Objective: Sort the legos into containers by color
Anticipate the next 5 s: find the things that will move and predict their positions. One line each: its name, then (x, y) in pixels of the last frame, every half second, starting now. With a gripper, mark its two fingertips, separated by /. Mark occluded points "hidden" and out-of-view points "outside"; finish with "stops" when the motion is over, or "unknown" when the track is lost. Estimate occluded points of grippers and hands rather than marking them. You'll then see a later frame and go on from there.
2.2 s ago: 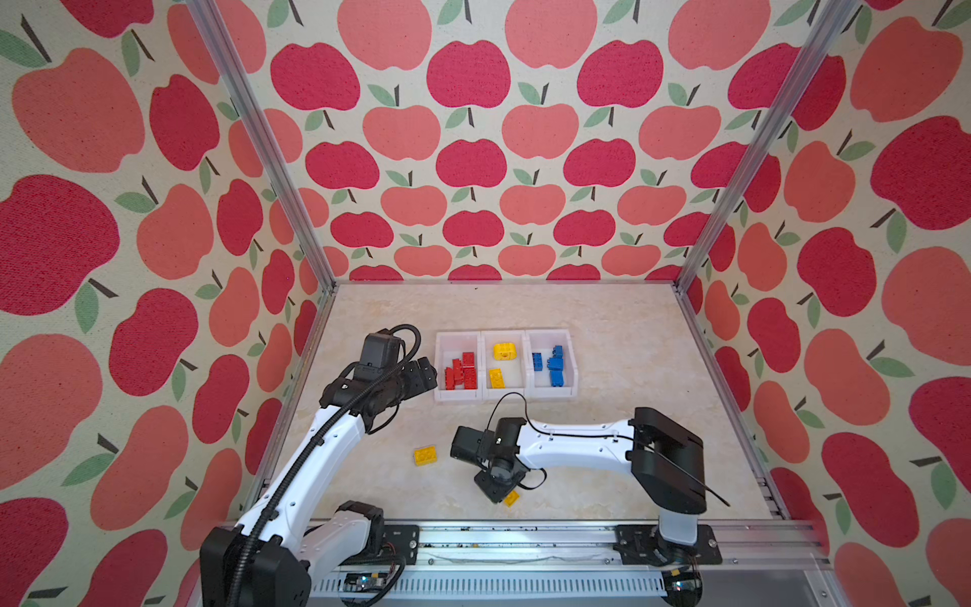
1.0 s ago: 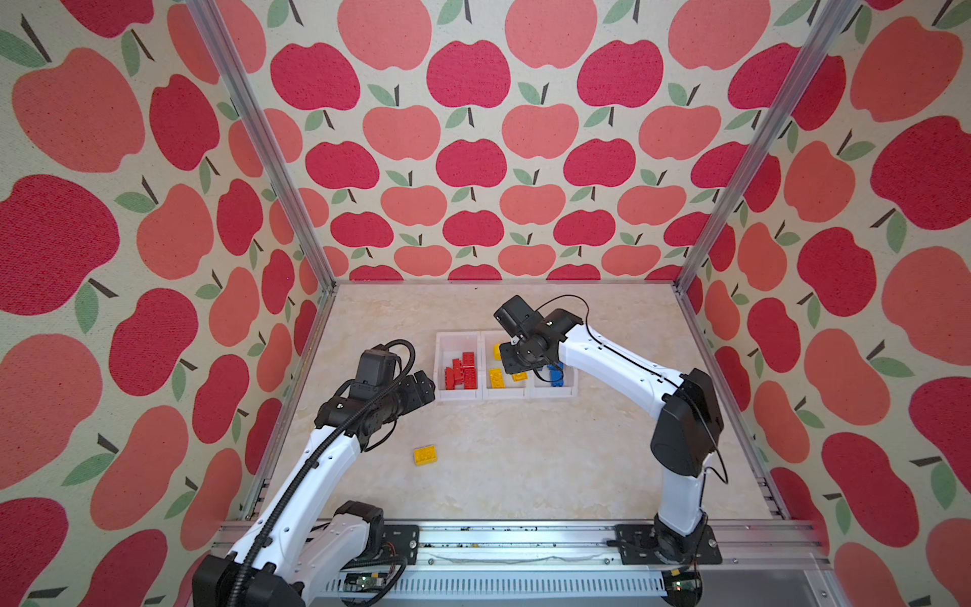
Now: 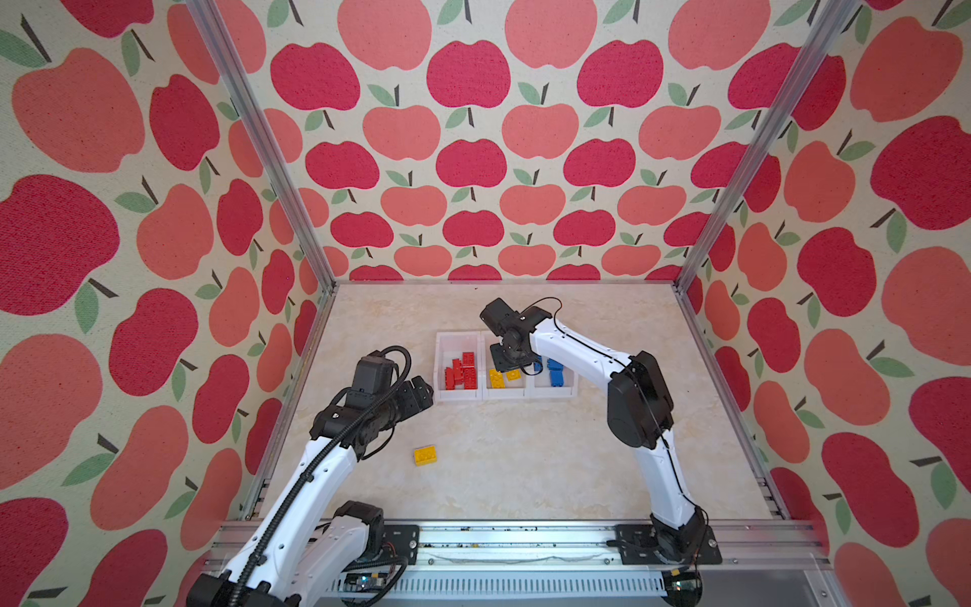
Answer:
left gripper: (432, 404)/(426, 385) (434, 406)/(428, 388) (437, 414)/(432, 397) (438, 430)/(434, 411) (433, 446)/(430, 426) (429, 456)/(426, 436) (426, 461)/(425, 442) (426, 463)/(425, 445) (428, 458)/(426, 445) (431, 449)/(430, 435) (445, 425)/(443, 412)
right gripper: (505, 370)/(520, 367) (503, 373)/(523, 368) (505, 380)/(516, 370) (513, 400)/(510, 380) (529, 421)/(525, 400) (536, 428)/(533, 407) (537, 429)/(534, 407) (539, 429)/(536, 407) (540, 428)/(537, 405) (541, 430)/(538, 406) (545, 435)/(544, 410)

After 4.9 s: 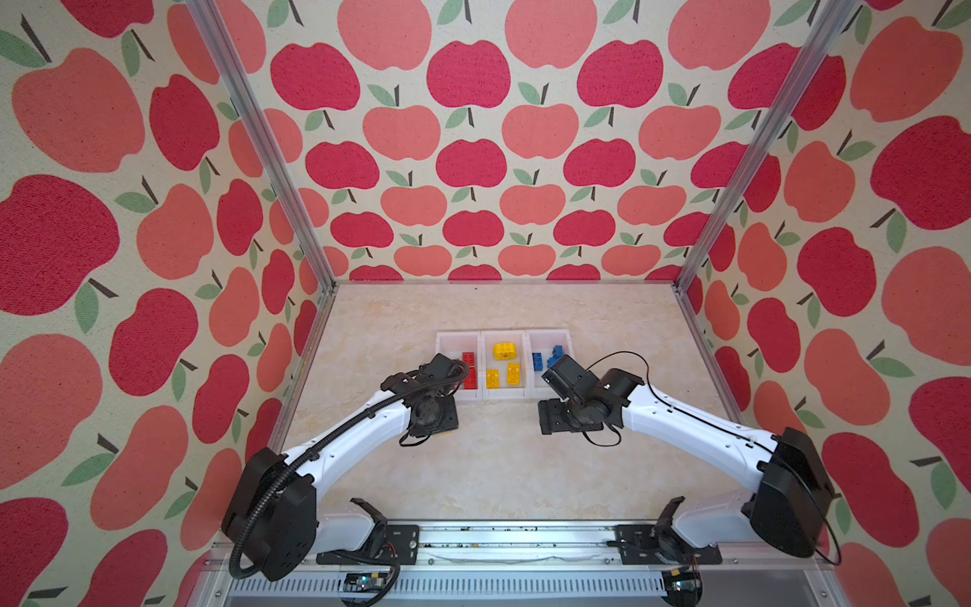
left gripper: (440, 432)/(439, 419) (464, 397)/(463, 383) (491, 369)/(490, 355) (505, 363)/(504, 349) (508, 366)/(507, 348) (510, 361)/(508, 343) (471, 373)/(469, 354) (432, 385)/(429, 366) (402, 393)/(399, 373) (395, 393)/(390, 372) (397, 389)/(390, 366)
right gripper: (543, 434)/(542, 410) (550, 437)/(551, 413) (557, 439)/(559, 414) (566, 439)/(567, 414) (569, 437)/(570, 413) (572, 434)/(573, 410) (583, 412)/(584, 388) (594, 390)/(594, 367) (610, 378)/(610, 355) (618, 385)/(619, 362) (619, 389)/(621, 364)

